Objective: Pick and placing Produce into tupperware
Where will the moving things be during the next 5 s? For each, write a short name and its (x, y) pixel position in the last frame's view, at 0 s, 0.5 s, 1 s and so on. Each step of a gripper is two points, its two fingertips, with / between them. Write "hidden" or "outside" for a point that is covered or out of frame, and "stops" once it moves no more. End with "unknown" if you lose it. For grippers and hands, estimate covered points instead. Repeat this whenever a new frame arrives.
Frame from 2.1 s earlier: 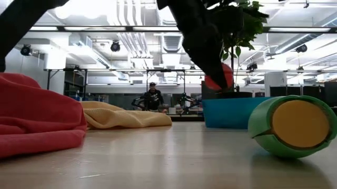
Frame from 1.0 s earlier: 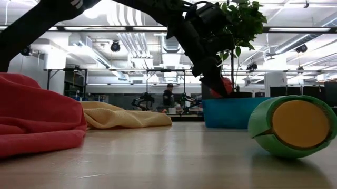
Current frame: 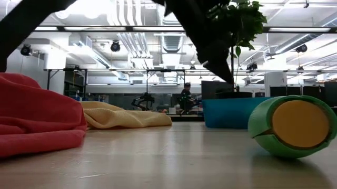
green and yellow toy corn: (293, 127) (293, 127) (293, 127) (293, 127) (293, 127) (291, 127) (274, 126) (253, 125) (254, 117) (246, 94) (225, 73)
robot's left gripper: (227, 59)/(231, 64) (229, 35)/(249, 21) (228, 29)/outside (240, 41)/outside (246, 66)/outside (239, 80)/(323, 20) (242, 100)/(324, 45) (243, 101)/(299, 64) (251, 96)/(290, 69) (247, 75)/(267, 58) (223, 61)/(234, 51)

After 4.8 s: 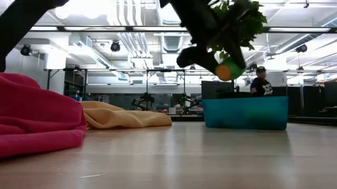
green and yellow toy corn: (230, 69) (218, 78) (225, 82) (240, 103) hidden hidden hidden hidden hidden hidden hidden
robot's left gripper: (226, 60)/(239, 48) (216, 69)/(224, 62) (222, 73)/(230, 65) (225, 74)/(237, 63) (231, 37)/(237, 27) outside outside outside outside outside outside
robot's right gripper: outside outside outside outside outside outside outside outside (257, 4)/(257, 4) (268, 24)/(268, 24) (268, 41)/(268, 42)

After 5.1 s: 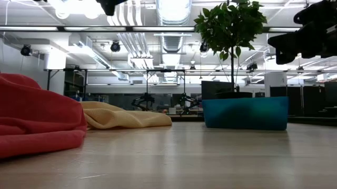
robot's left gripper: outside (114, 11)/(114, 11) (82, 21)/(82, 21) (80, 39)/(80, 39) (79, 40)/(79, 40) (80, 43)/(80, 43) stops

